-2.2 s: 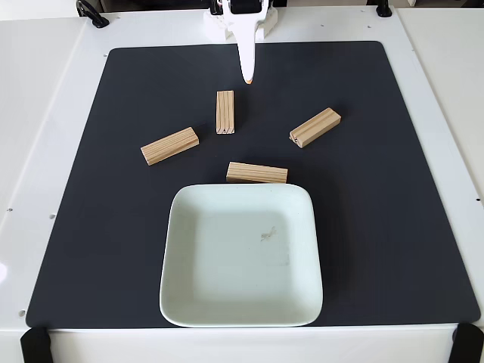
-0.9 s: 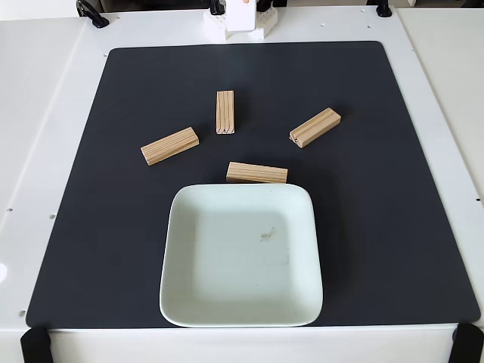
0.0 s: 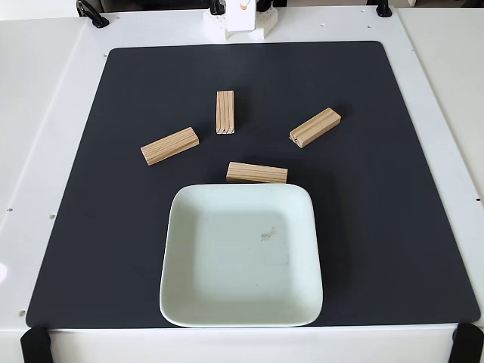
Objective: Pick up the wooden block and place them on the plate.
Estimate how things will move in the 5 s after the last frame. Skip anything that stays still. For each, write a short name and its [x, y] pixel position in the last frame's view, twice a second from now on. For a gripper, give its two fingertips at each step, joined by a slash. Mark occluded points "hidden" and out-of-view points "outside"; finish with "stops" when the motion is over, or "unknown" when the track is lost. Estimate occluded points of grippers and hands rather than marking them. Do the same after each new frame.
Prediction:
gripper: [242, 8]/[242, 8] [224, 35]/[224, 35] [208, 55]/[209, 55] [206, 75]/[266, 76] [202, 95]/[264, 96] [201, 102]/[259, 103] [208, 101]/[265, 101] [218, 90]/[274, 87] [216, 101]/[273, 99] [210, 114]/[267, 114] [210, 118]/[248, 118]

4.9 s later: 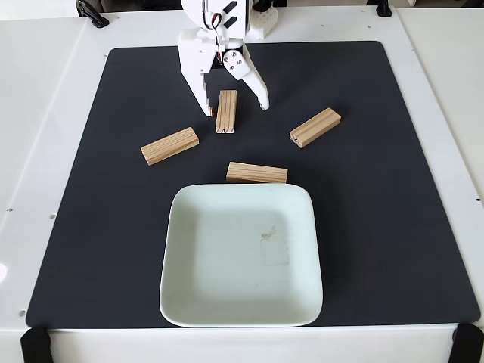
wooden block: [226, 112] [225, 113] [247, 88] [269, 62] [276, 115] [262, 231] [245, 259] [221, 271] [226, 280] [233, 280] [237, 278]
gripper: [210, 116]/[259, 116] [211, 118]/[223, 119] [217, 99]/[228, 101] [264, 48]/[275, 42] [265, 122]/[269, 117] [261, 249]/[263, 252] [243, 257]/[243, 261] [222, 274]/[219, 278] [220, 276]/[218, 280] [230, 269]/[222, 292] [252, 228]/[252, 243]

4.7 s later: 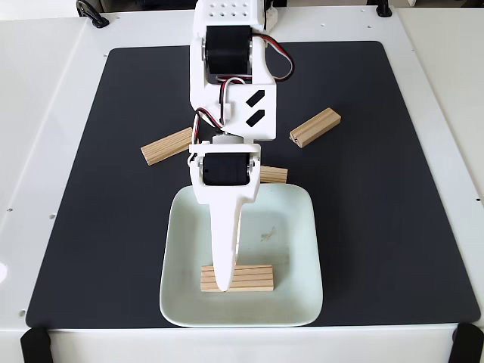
gripper: [234, 268]/[227, 292] [272, 182]/[275, 184] [298, 90]/[298, 90] [302, 60]/[302, 60] [310, 106]/[310, 106] [314, 108]/[314, 108] [308, 110]/[330, 125] [303, 108]/[331, 126] [302, 115]/[330, 133] [304, 124]/[333, 140] [304, 125]/[333, 141]

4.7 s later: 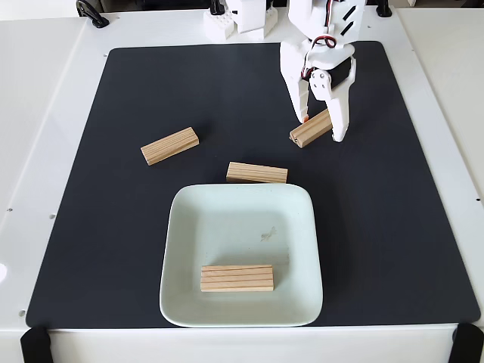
wooden block: [315, 128] [315, 128] [315, 128] [314, 120] [326, 99] [309, 95] [212, 229] [221, 273] [248, 273] [255, 275] [252, 287]
gripper: [305, 125]/[334, 141] [301, 124]/[328, 140] [302, 127]/[330, 143] [303, 127]/[313, 132] [320, 105]/[330, 107] [302, 103]/[312, 101] [220, 221]/[220, 223] [224, 272]/[225, 278] [249, 273]/[250, 279] [258, 273]/[260, 279] [259, 273]/[266, 293]

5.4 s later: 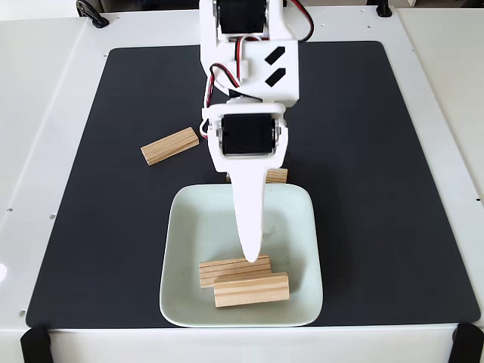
gripper: [254, 250]/[256, 256] [257, 139]/[257, 139] [243, 121]/[243, 122] [244, 137]/[244, 137] [244, 145]/[244, 146] [244, 147]/[244, 160] [232, 146]/[230, 160] [234, 151]/[232, 165] [234, 156]/[231, 171] [227, 157]/[224, 171] [224, 157]/[220, 172]

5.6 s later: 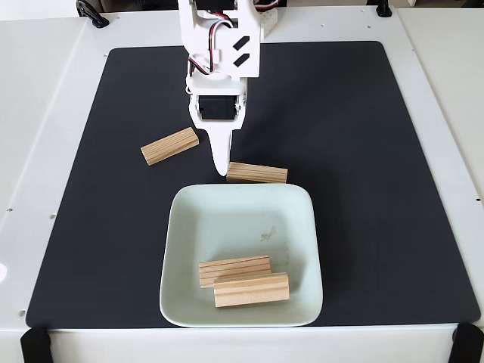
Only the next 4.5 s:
wooden block: [235, 271] [235, 271] [235, 271] [236, 277] [237, 281] stops
wooden block: [251, 290] [251, 290] [251, 290] [253, 296] [255, 300] stops
gripper: [225, 157]/[223, 172] [226, 160]/[224, 174] [225, 162]/[223, 176] [225, 162]/[223, 178] [224, 161]/[221, 193] [236, 143]/[238, 174] [240, 143]/[244, 175] [241, 154]/[244, 187] stops

